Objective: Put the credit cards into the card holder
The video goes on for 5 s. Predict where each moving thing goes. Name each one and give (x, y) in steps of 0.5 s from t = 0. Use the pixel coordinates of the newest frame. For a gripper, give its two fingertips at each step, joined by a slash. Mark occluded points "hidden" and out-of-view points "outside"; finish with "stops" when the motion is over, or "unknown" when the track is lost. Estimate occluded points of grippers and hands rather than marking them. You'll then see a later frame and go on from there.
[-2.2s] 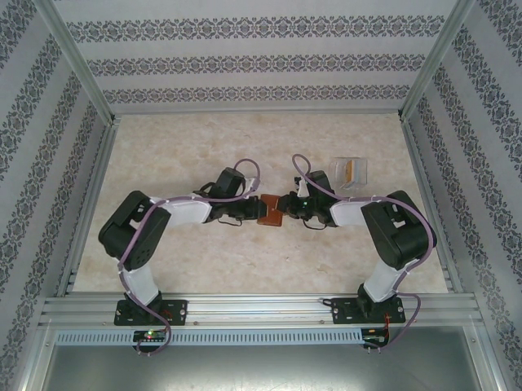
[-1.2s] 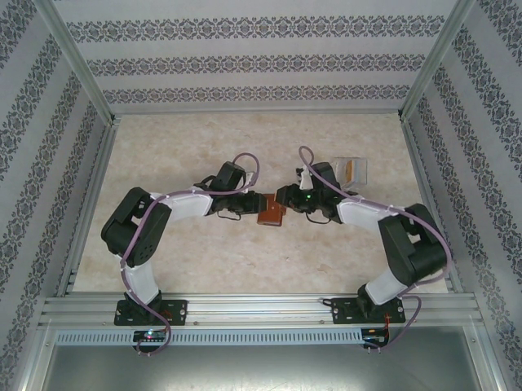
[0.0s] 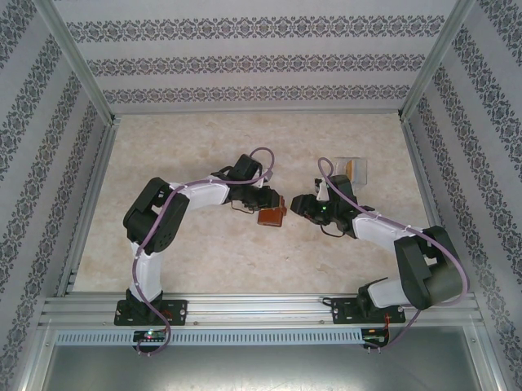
robot's right gripper: (291, 205)/(299, 210) (291, 205)/(299, 210) (292, 207)/(300, 211) (292, 208)/(299, 212) (286, 216)/(293, 221) (287, 214)/(294, 219) (278, 219)/(285, 224) (279, 224)/(280, 224) stops

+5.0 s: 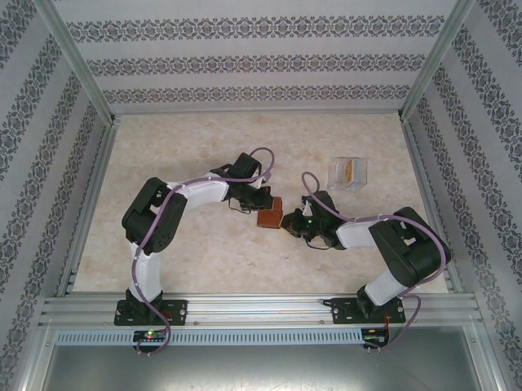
robot's right gripper: (281, 224)/(281, 224) (281, 224)/(281, 225) (281, 224)/(282, 225) (283, 213)/(286, 215) (276, 211)/(278, 213) (274, 218)/(275, 219) (276, 217)/(276, 217) (276, 217)/(276, 217) (277, 217)/(277, 218) (277, 218)/(278, 218) (281, 215)/(282, 216)

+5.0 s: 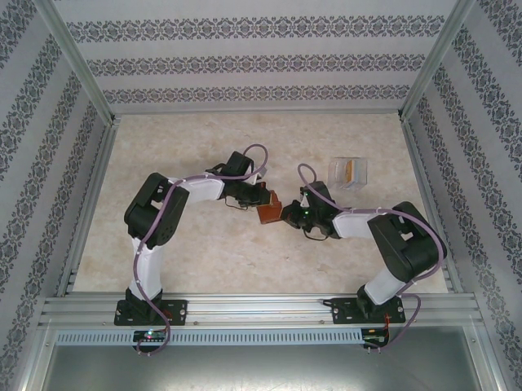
brown leather card holder: (268, 207) (267, 208) (267, 208) (265, 207) (262, 207) stops
robot's left gripper: (270, 203)/(270, 203) (268, 203)/(269, 203) (267, 203)/(268, 203) (267, 203)/(267, 203) (266, 202)/(266, 202) (258, 200)/(263, 198) (250, 196)/(252, 195) (245, 204)/(246, 203) (245, 204)/(246, 204) (245, 204)/(248, 202) (246, 204)/(250, 202)
robot's right gripper: (281, 216)/(282, 216) (278, 192)/(279, 193) (272, 206)/(272, 206) (271, 204)/(271, 205) (269, 203)/(270, 204) (266, 203)/(267, 203) (263, 202)/(264, 202) (259, 200)/(263, 201) (259, 199)/(266, 200) (262, 200)/(263, 200) (260, 200)/(269, 199)

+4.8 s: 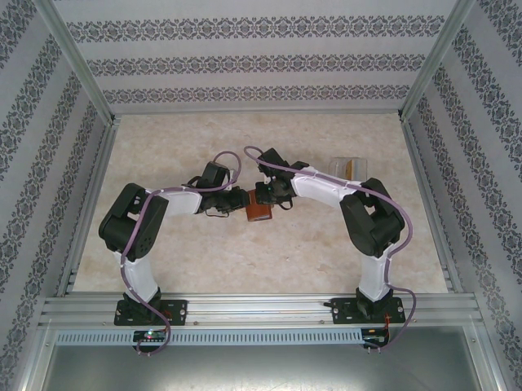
robot's right gripper: (261, 200)/(267, 199) (264, 199)/(273, 198) (272, 199)/(276, 198) (276, 198)/(276, 198) (267, 200)/(268, 200) (267, 200)/(270, 200) (266, 199)/(272, 200) (266, 200)/(271, 201) (267, 201)/(270, 202) (269, 198)/(276, 198) (275, 204)/(278, 204)

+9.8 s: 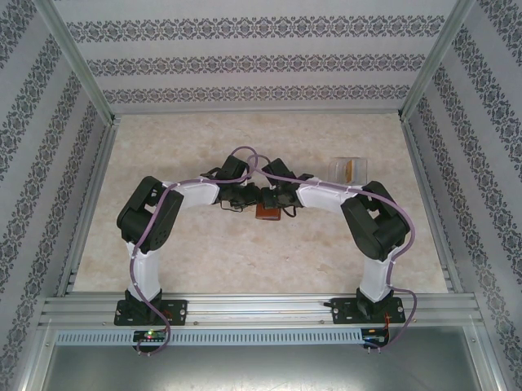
robot's left gripper: (257, 203)/(261, 201) (257, 203)/(261, 201) (257, 203)/(262, 202) (259, 206)/(264, 205) (258, 211)/(264, 210) (261, 204)/(271, 201) (269, 197)/(275, 196) (270, 200)/(276, 199) (273, 204)/(276, 203) (272, 204)/(272, 204) (272, 204)/(272, 204)
robot's right gripper: (269, 203)/(270, 202) (269, 203)/(269, 203) (269, 206)/(275, 205) (278, 196)/(286, 198) (275, 217)/(284, 220) (279, 220)/(279, 220) stops

